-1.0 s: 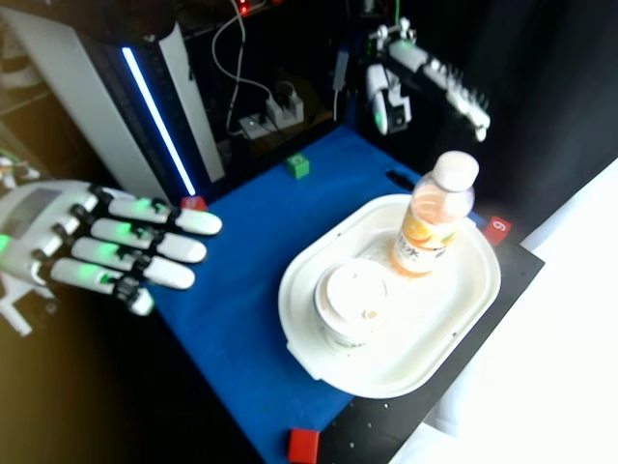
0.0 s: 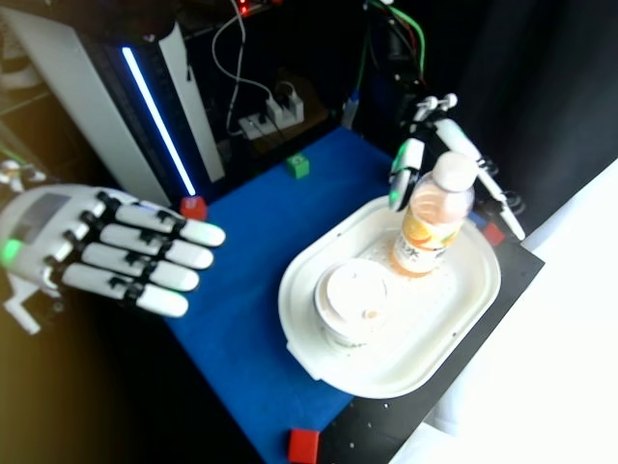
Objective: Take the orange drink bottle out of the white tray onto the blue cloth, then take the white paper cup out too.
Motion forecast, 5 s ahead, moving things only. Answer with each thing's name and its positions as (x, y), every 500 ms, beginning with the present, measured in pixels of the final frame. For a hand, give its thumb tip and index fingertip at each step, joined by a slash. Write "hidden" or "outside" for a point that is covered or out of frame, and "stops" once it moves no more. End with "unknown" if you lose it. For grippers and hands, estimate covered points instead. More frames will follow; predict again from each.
orange drink bottle: (434, 216) (411, 209) (387, 148) (358, 125) (344, 142) (343, 150) (341, 159) stops
left robot hand: (172, 217)/(224, 237) (173, 217)/(227, 237) (175, 216)/(231, 234) (175, 217)/(231, 237) (206, 223)/(267, 243) (259, 231)/(328, 247) (312, 239)/(389, 252) (346, 263)/(428, 277) (352, 278)/(432, 301) (338, 273)/(402, 289) (288, 238)/(349, 241)
right robot hand: (395, 207)/(522, 237) (373, 210)/(460, 226) (350, 159)/(413, 172) (327, 132)/(377, 153) (325, 131)/(383, 155) (337, 119)/(417, 142) (349, 107)/(450, 129) (354, 102)/(463, 125) (356, 104)/(457, 129) (353, 104)/(452, 132) (358, 108)/(460, 126)

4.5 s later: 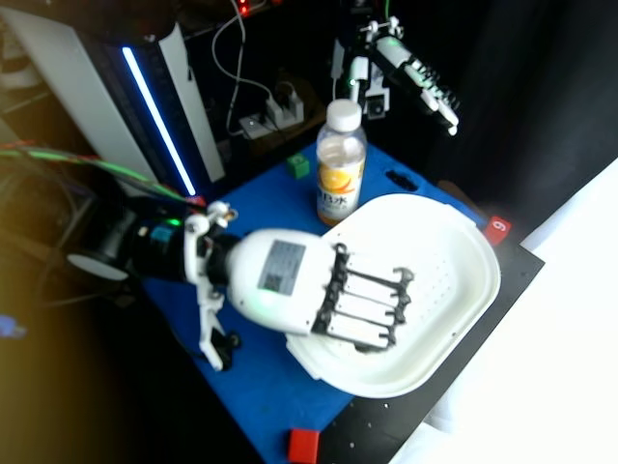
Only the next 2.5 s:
white paper cup with lid: hidden hidden (235, 213) (235, 216) (236, 223) (236, 229)
left robot hand: (338, 273)/(402, 289) (288, 238)/(349, 241) (237, 202)/(297, 193) (211, 174)/(270, 160) (200, 150)/(259, 135) (189, 126)/(248, 111)
right robot hand: (353, 104)/(452, 132) (358, 108)/(460, 126) (362, 112)/(467, 119) (366, 114)/(471, 115) (368, 113)/(473, 112) (371, 113)/(475, 110)

